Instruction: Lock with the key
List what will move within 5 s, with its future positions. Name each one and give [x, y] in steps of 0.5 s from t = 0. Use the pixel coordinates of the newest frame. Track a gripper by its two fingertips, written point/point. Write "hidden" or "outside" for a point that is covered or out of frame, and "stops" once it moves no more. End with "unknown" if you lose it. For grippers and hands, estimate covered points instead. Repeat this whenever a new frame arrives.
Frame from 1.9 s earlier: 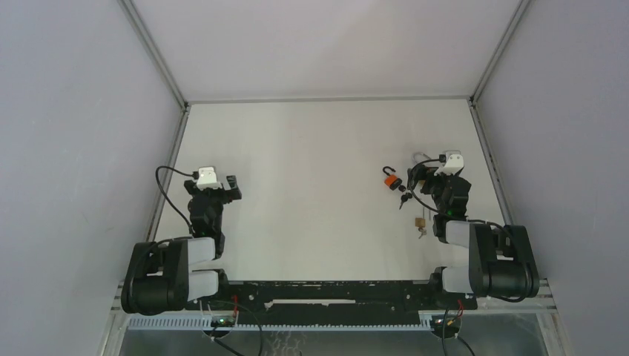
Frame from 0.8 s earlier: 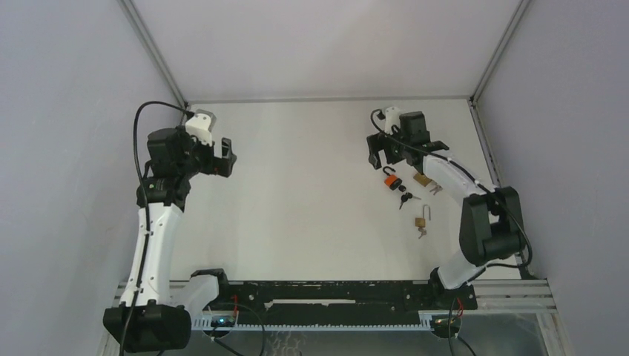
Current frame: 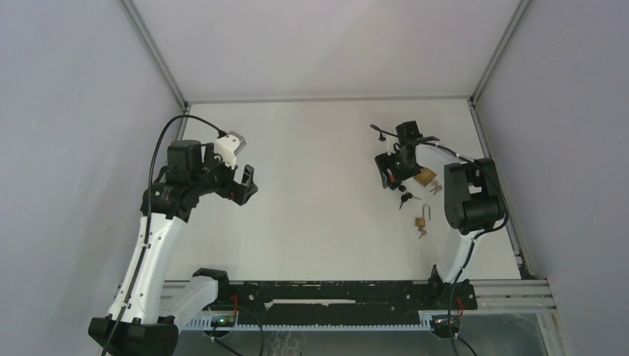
orange padlock: [392, 179] hidden [345, 184] [316, 201] [295, 211] [290, 214] [288, 216] [288, 215] [287, 210] [288, 217] [291, 221]
bunch of black-headed keys: [406, 197] [400, 196] [362, 196] hidden hidden hidden hidden hidden [306, 207] [310, 216] [314, 220]
robot's left gripper: [233, 172]/[257, 188] [236, 174]/[259, 190] [230, 187]/[251, 209] [234, 186]/[251, 218] [252, 191]/[262, 225] [270, 201]/[274, 217] [275, 203]/[279, 217] [279, 210]/[281, 219] [278, 210]/[278, 210] [277, 216]/[277, 216] [280, 220]/[280, 220]
robot's right gripper: [385, 185]/[403, 178] [384, 186]/[395, 180] [344, 186]/[354, 175] [303, 216]/[309, 199] [299, 221]/[305, 202] [292, 225]/[297, 205] [292, 226]/[297, 206] [292, 225]/[296, 206] [296, 234]/[302, 196] [293, 240]/[291, 207] [294, 232]/[293, 211]

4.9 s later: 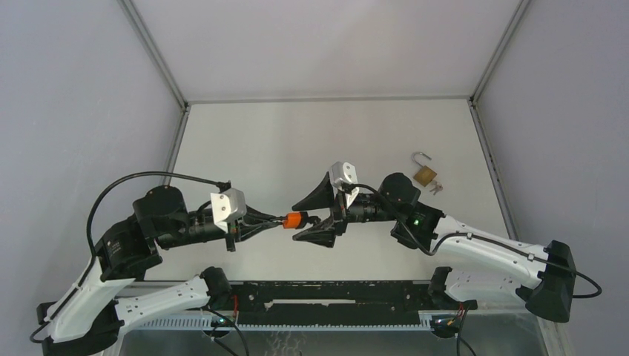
orange padlock: [291, 220] [290, 222] [293, 223] [300, 221] [298, 222] [298, 224] [300, 225] [303, 226] stops
bunch of black-headed keys: [314, 220] hidden hidden hidden hidden hidden hidden [327, 226] stops
robot's left gripper: [280, 220]/[280, 220] [281, 221]/[281, 221] [273, 207]/[280, 236] [277, 208]/[283, 232] [283, 216]/[286, 229] [287, 220]/[289, 228] [289, 227]/[289, 227] [291, 229]/[291, 229] stops
robot's right gripper: [293, 236]/[293, 208] [294, 226]/[293, 215] [303, 224]/[303, 217] [307, 225]/[308, 215] [305, 225]/[306, 216] [305, 228]/[306, 219] [306, 229]/[307, 218] [310, 238]/[311, 207] [310, 234]/[309, 217] [306, 236]/[306, 213] [307, 231]/[307, 223]

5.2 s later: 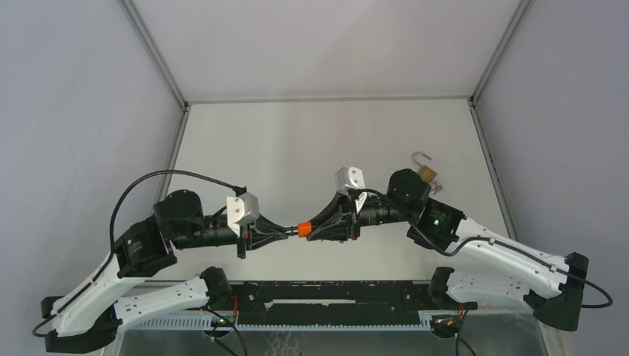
orange padlock: [303, 229] [297, 230] [294, 221] [297, 215] [302, 206] [301, 200] [291, 199] [287, 200] [295, 222] [308, 229] [312, 229]
bunch of black-headed keys: hidden hidden [314, 225] hidden hidden hidden [318, 200] [316, 200] [317, 222] hidden hidden
robot's left gripper: [291, 233]/[291, 233] [292, 235]/[292, 235] [289, 224]/[289, 224] [296, 223]/[296, 223] [301, 214]/[301, 214] [303, 207]/[303, 207] [292, 207]/[292, 207] [287, 204]/[287, 204] [289, 223]/[289, 223] [303, 233]/[303, 233] [308, 233]/[308, 233]
robot's right gripper: [307, 232]/[307, 226] [302, 235]/[301, 226] [294, 225]/[294, 216] [298, 221]/[298, 211] [300, 211]/[299, 199] [302, 203]/[302, 191] [288, 205]/[289, 193] [283, 204]/[283, 192] [289, 230]/[289, 218] [300, 237]/[302, 226] [303, 237]/[304, 226]

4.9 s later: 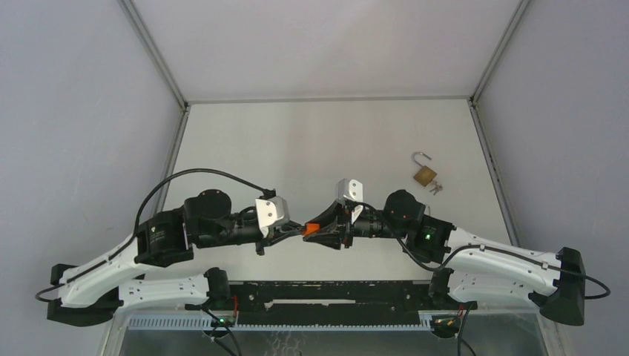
orange padlock: [310, 229] [322, 231] [311, 224] [313, 227] [313, 228] [286, 214] [274, 211] [267, 206] [267, 204] [268, 204] [273, 218]
bunch of black-headed keys: hidden [343, 236] [333, 231] [335, 231] [334, 232] [355, 211] [353, 227] [349, 227] [352, 222] [352, 219] hidden
robot's left gripper: [307, 232]/[307, 232] [314, 230]/[314, 230] [303, 224]/[303, 224] [305, 227]/[305, 227] [305, 228]/[305, 228] [284, 213]/[284, 213] [269, 215]/[269, 215] [262, 210]/[262, 210] [261, 209]/[261, 209] [262, 209]/[262, 209] [268, 222]/[268, 222]
robot's right gripper: [301, 236]/[302, 226] [315, 243]/[317, 207] [336, 243]/[340, 215] [330, 228]/[333, 212] [328, 231]/[328, 225] [349, 207]/[349, 207] [348, 208]/[348, 208] [349, 226]/[349, 226] [355, 213]/[355, 213] [350, 205]/[358, 207] [306, 227]/[317, 197]

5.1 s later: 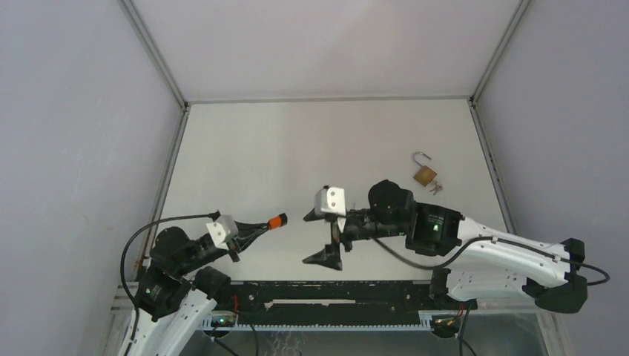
orange padlock: [274, 222] [272, 233] [275, 234] [288, 221] [321, 211] stops
large brass padlock: [424, 171] [424, 171] [424, 171] [424, 171] [424, 171] [424, 171] [424, 171] [424, 171] [424, 171] [413, 176] [390, 189]
bunch of silver keys: [435, 187] [435, 187] [435, 187] [435, 187] [435, 187] [435, 187] [435, 187] [435, 187] [435, 187] [426, 189] [402, 202]
robot's left gripper: [267, 225]/[267, 225] [267, 234]/[267, 234] [268, 234]/[268, 234] [248, 203]/[270, 222] [239, 211]/[250, 198] [239, 215]/[247, 198] [234, 207]/[244, 192] [231, 200]/[241, 187] stops
robot's right gripper: [302, 256]/[303, 218] [279, 246]/[281, 222] [277, 237]/[278, 226] [299, 217]/[300, 215] [320, 212]/[323, 213] [321, 211]/[333, 217] [379, 148]/[402, 152] [418, 168]/[441, 161] [419, 177]/[439, 166] [406, 188]/[422, 176] [379, 202]/[400, 192]

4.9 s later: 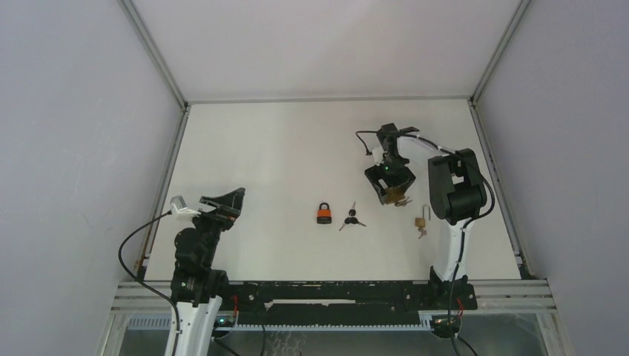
large brass padlock: [391, 189] [384, 192] [382, 192] [370, 199] [308, 186] [278, 185] [274, 185] [276, 195] [279, 207] [280, 210] [289, 210]
bunch of silver keys: [403, 202] [398, 205] [392, 206] [382, 213] hidden hidden hidden [290, 210] [296, 226] [298, 229] [310, 228]
robot's left gripper: [231, 201]/[241, 188] [231, 201]/[241, 188] [232, 200]/[241, 188] [236, 185]/[251, 184] [265, 183]/[282, 195] [268, 188]/[282, 199] [278, 197]/[281, 199] [276, 203]/[277, 205] [280, 215]/[281, 219] [281, 217]/[282, 221] [263, 191]/[277, 227]
robot's right gripper: [383, 201]/[403, 191] [373, 201]/[398, 197] [378, 200]/[392, 197] [363, 203]/[379, 194] [307, 203]/[321, 184] [278, 209]/[289, 186] [276, 209]/[287, 186] [301, 202]/[309, 168] [294, 236]/[289, 201] [286, 222]/[285, 219] [299, 220]/[299, 219]

